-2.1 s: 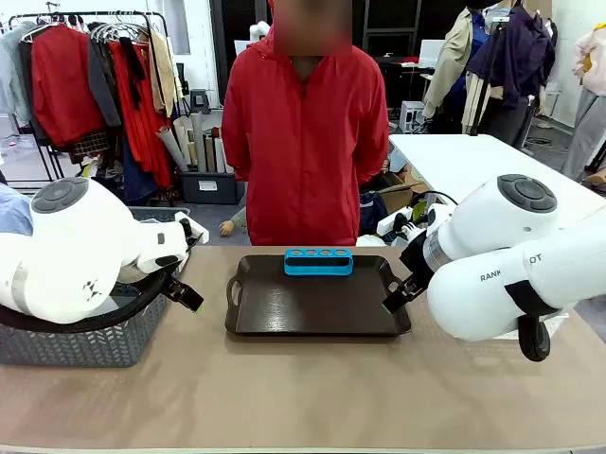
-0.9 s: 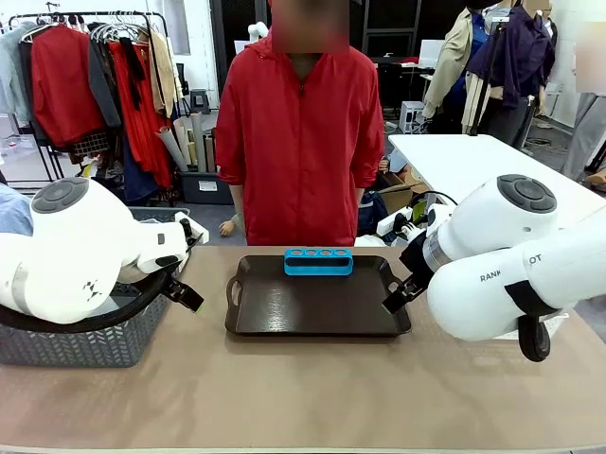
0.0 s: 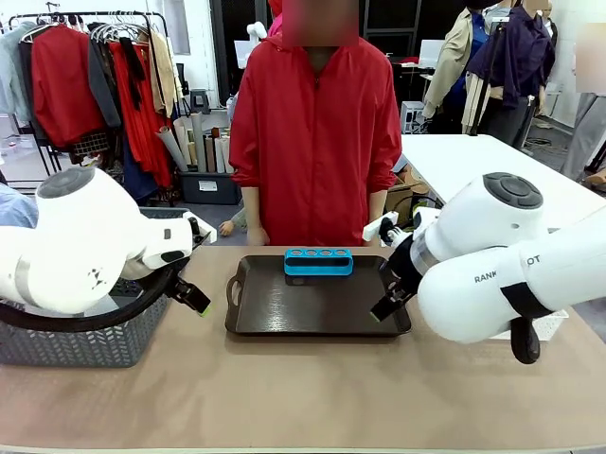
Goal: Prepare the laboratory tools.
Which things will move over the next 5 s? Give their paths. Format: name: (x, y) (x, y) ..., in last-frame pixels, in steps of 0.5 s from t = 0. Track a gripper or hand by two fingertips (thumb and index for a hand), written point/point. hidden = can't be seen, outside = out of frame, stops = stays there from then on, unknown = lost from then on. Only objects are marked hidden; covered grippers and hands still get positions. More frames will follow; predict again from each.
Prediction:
hand on the right: (365, 251)/(370, 263) (369, 251)/(373, 263) (369, 251)/(374, 264) (370, 251)/(375, 264) (369, 251)/(374, 264) (369, 251)/(374, 264) (369, 251)/(374, 264) (369, 250)/(374, 264) (381, 244)/(388, 253) (415, 244)/(426, 248) (460, 267)/(475, 275)
robot's left gripper: (205, 313)/(176, 294) (205, 276)/(181, 259) (192, 238)/(175, 223) (192, 233)/(176, 219) (194, 227)/(179, 212) (190, 179)/(176, 163) (191, 152)/(176, 134) (184, 140)/(170, 121) (177, 139)/(163, 120) stops
robot's right gripper: (394, 288)/(366, 310) (377, 262)/(348, 281) (389, 208)/(364, 223) (404, 191)/(381, 202) (402, 188)/(379, 201) (417, 143)/(399, 153) (433, 119)/(417, 128) (442, 114)/(427, 124) stops

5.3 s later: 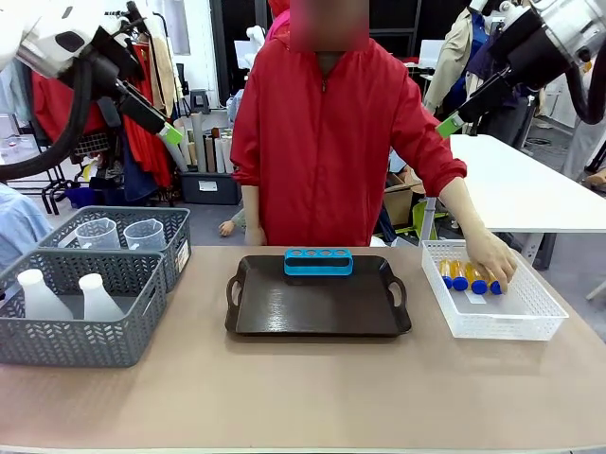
blue-capped tube of yellow liquid: (490, 278) (485, 247) (394, 141) (337, 41) hidden hidden hidden (343, 222) (342, 230) (341, 242) (341, 252)
hand on the right: (487, 281)/(504, 291) (482, 245)/(500, 249) (394, 132)/(401, 118) (344, 30)/(344, 18) outside outside outside (350, 212)/(347, 201) (354, 216)/(357, 211) (360, 222)/(374, 227) (372, 224)/(395, 236)
robot's left gripper: (177, 140)/(163, 121) (137, 148)/(121, 129) (105, 165)/(82, 144) (108, 169)/(84, 149) (100, 183)/(76, 163) (85, 233)/(50, 220) (90, 232)/(53, 226) (91, 233)/(55, 227) (101, 241)/(66, 236) (102, 246)/(67, 242) (102, 252)/(68, 249)

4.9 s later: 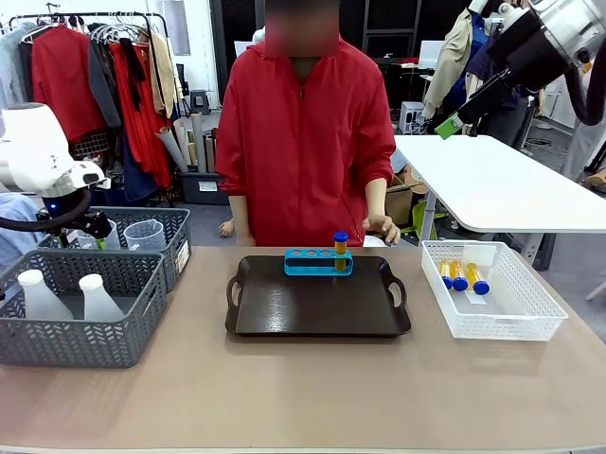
blue-capped tube of yellow liquid: (477, 278) (477, 278) (478, 274) (449, 232) (380, 141) (332, 56) (316, 12) (311, 2) hidden (315, 71) (320, 177)
clear plastic measuring cup: (98, 242) (97, 242) (96, 241) (94, 233) (92, 199) (92, 144) (92, 108) (91, 99) (100, 88) (141, 61) (211, 60)
hand on the left: (257, 253)/(251, 266) (261, 250)/(255, 264) (268, 245)/(262, 259) (271, 244)/(266, 258) (272, 247)/(266, 260) (273, 250)/(266, 264) (272, 253)/(265, 267) (269, 254)/(262, 268) (267, 254)/(261, 267) stops
hand on the right: (365, 227)/(387, 240) (422, 240)/(442, 250) (474, 271)/(490, 280) (448, 229)/(463, 235) (379, 128)/(388, 122) (331, 43)/(335, 30) (323, 3)/(327, 0) outside outside (321, 57)/(320, 50) (321, 163)/(321, 155)
robot's left gripper: (102, 250)/(68, 247) (100, 255)/(72, 253) (92, 255)/(81, 254) (87, 250)/(82, 249) (81, 211)/(75, 210) (77, 148)/(71, 146) (68, 107)/(63, 105) (67, 104)/(62, 102) (68, 99)/(64, 98) (102, 51)/(99, 50) (180, 59)/(179, 57)

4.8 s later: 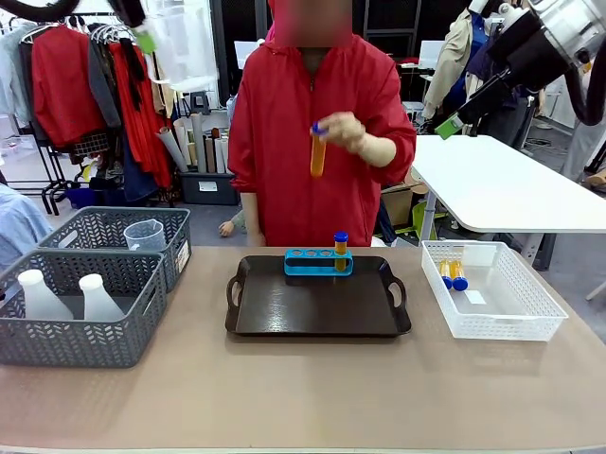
blue-capped tube of yellow liquid: (318, 149) (323, 219) (326, 243) (327, 252) stops
blue-capped tube of yellow liquid: (458, 275) (458, 275) (458, 275) (458, 275) (458, 275) (458, 275) (458, 275) (459, 274) (460, 270) (452, 232) (416, 148)
clear plastic measuring cup: (184, 48) (252, 77) (284, 110) (301, 141) (331, 195) (348, 238) (353, 255) (355, 261) (362, 279) (364, 287) (363, 288)
hand on the right: (320, 136)/(319, 124) (323, 202)/(323, 202) (322, 218)/(333, 226) (334, 219)/(354, 227) (361, 218)/(372, 225) (381, 219)/(390, 227) (431, 234)/(447, 244) (454, 269)/(471, 277) (457, 268)/(474, 275) (452, 225)/(471, 232) (418, 137)/(434, 137)
robot's left gripper: (147, 50)/(145, 49) (221, 79)/(220, 78) (254, 120)/(253, 118) (258, 129)/(258, 126) (313, 205)/(312, 202) (322, 236)/(322, 232) (332, 256)/(332, 252) (331, 258)/(331, 255) (342, 280)/(342, 276) (343, 288)/(343, 284) (339, 289)/(339, 281)

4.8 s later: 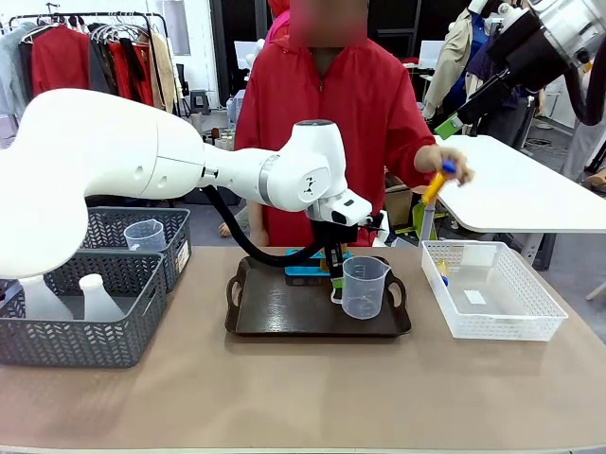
blue-capped tube of yellow liquid: (438, 182) (383, 98) (343, 51) (322, 2) hidden hidden hidden (314, 3) (309, 54) (305, 182) (310, 235)
hand on the right: (440, 167)/(459, 174) (384, 91)/(396, 80) (349, 41)/(350, 23) outside outside outside outside outside (312, 40)/(305, 36) (307, 172)/(304, 160) (310, 224)/(305, 218)
robot's left gripper: (341, 288)/(340, 284) (339, 289)/(337, 273) (336, 283)/(334, 259) (335, 278)/(332, 254) (313, 247)/(308, 226) (265, 184)/(255, 166) (199, 148)/(176, 133) (184, 143)/(157, 129) (176, 145)/(148, 131) (101, 157)/(59, 143) (67, 226)/(22, 218)

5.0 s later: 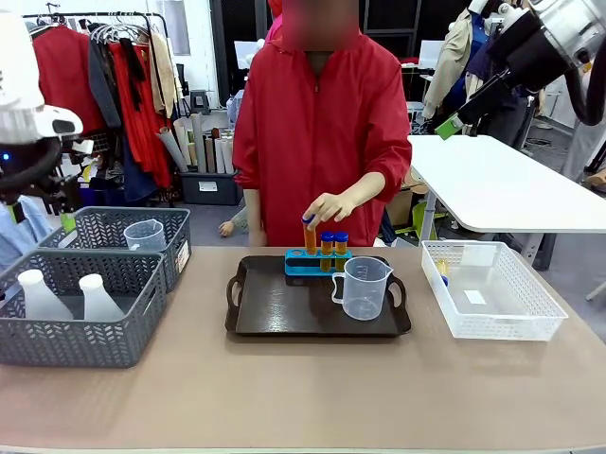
blue-capped tube of yellow liquid: (310, 235) (311, 247) (312, 252) stops
blue-capped tube of yellow liquid: (442, 273) (442, 273) (442, 273) (442, 273) (442, 273) (443, 273) (444, 273) (451, 258) (445, 210) (403, 141) (343, 86)
hand on the right: (310, 224)/(305, 218) (310, 222)/(322, 229) (351, 218)/(366, 227) (360, 217)/(373, 226) (402, 210)/(422, 219) (429, 253)/(444, 266) (440, 271)/(453, 285) (450, 251)/(463, 264) (450, 198)/(463, 205) (406, 133)/(414, 121) (338, 72)/(342, 55)
robot's left gripper: (67, 226)/(22, 218) (71, 244)/(26, 241) (70, 248)/(25, 246) (51, 269)/(4, 271) (51, 286)/(6, 286) (45, 290)/(12, 290) (36, 292)/(26, 292) (33, 294)/(28, 294) (44, 285)/(16, 285) (61, 279)/(18, 278) (62, 281)/(24, 280)

